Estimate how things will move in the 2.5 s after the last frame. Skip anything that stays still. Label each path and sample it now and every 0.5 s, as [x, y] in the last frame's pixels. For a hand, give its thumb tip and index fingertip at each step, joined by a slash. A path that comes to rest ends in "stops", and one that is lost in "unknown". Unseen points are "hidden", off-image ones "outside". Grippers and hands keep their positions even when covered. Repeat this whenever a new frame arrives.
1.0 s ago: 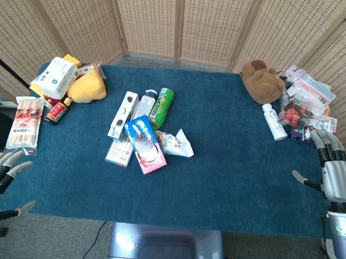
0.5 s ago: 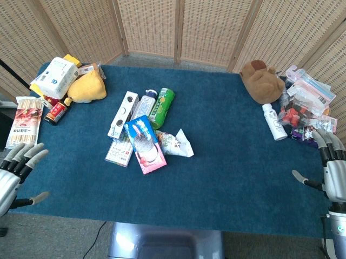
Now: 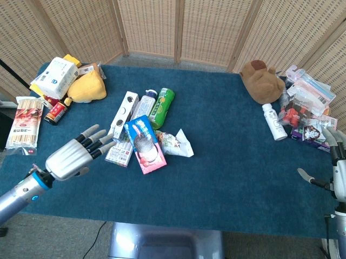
blue and pink Oreo box: [145, 144] [145, 144] [145, 144] [145, 144] [144, 146] [148, 136]
left hand: [88, 169]/[115, 143] [131, 159]/[156, 145] [135, 158]/[161, 148] [135, 156]/[164, 146] [137, 156]/[162, 153] [139, 151]/[170, 140]
right hand: [298, 169]/[323, 129] [303, 167]/[331, 127] [308, 166]/[340, 126] [312, 165]/[345, 126] [314, 165]/[345, 126] [311, 166]/[345, 127]

